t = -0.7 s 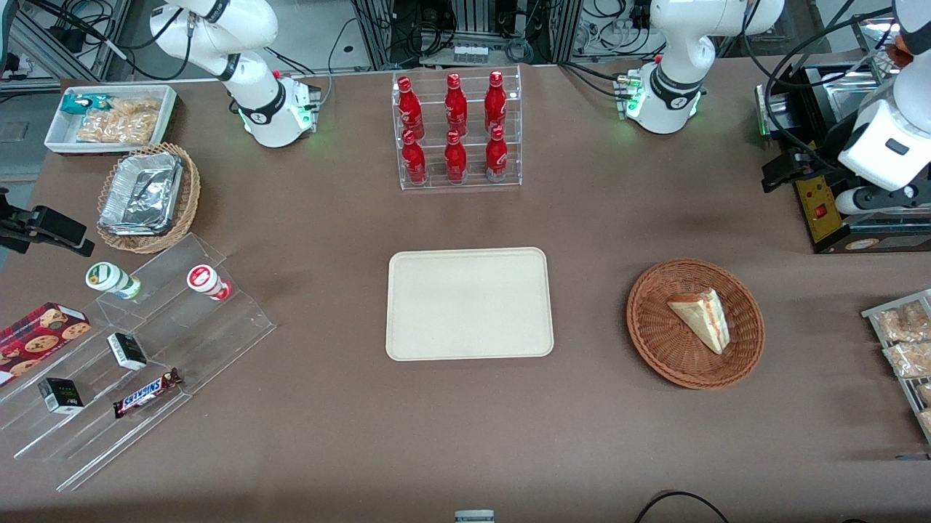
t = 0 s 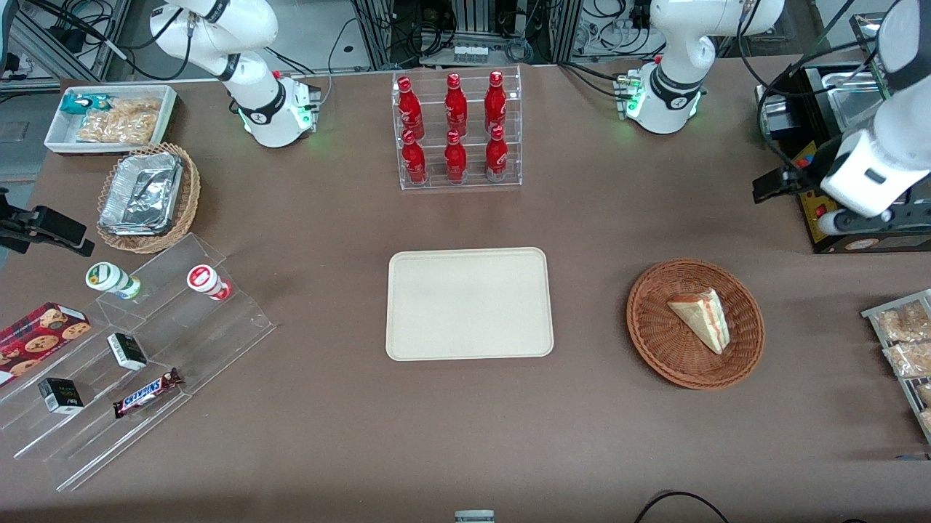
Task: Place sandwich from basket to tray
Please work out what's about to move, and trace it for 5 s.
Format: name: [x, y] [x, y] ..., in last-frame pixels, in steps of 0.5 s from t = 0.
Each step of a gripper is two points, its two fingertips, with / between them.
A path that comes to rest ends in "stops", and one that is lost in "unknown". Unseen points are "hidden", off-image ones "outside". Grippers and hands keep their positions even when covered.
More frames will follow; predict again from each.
wrapped triangular sandwich: [703, 317] [703, 317] [703, 317] [703, 317] [703, 317] [692, 318] [663, 321] [604, 320] [535, 309] [495, 295] [480, 292]
gripper: [756, 200]/[811, 193] [714, 269]/[760, 263] [714, 294]/[754, 279] [709, 319]/[735, 289] [697, 324]/[719, 292] [694, 318]/[707, 299] [683, 306]/[689, 302] [602, 304]/[608, 302] [535, 291]/[541, 290] [494, 277]/[500, 275] [479, 277]/[485, 275]

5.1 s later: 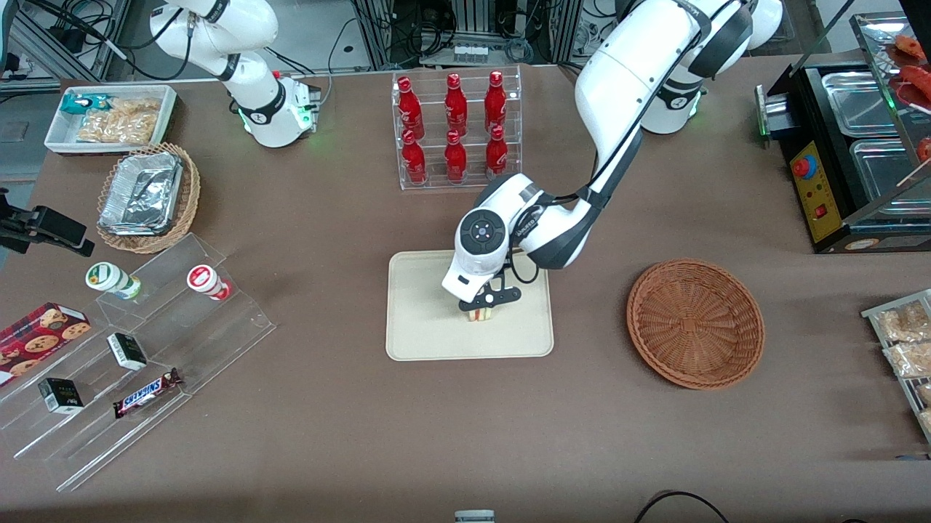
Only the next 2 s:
gripper: [478, 276]/[484, 275] [468, 284]/[494, 280] [480, 278]/[522, 270] [555, 293]/[598, 276] [639, 286]/[686, 270]

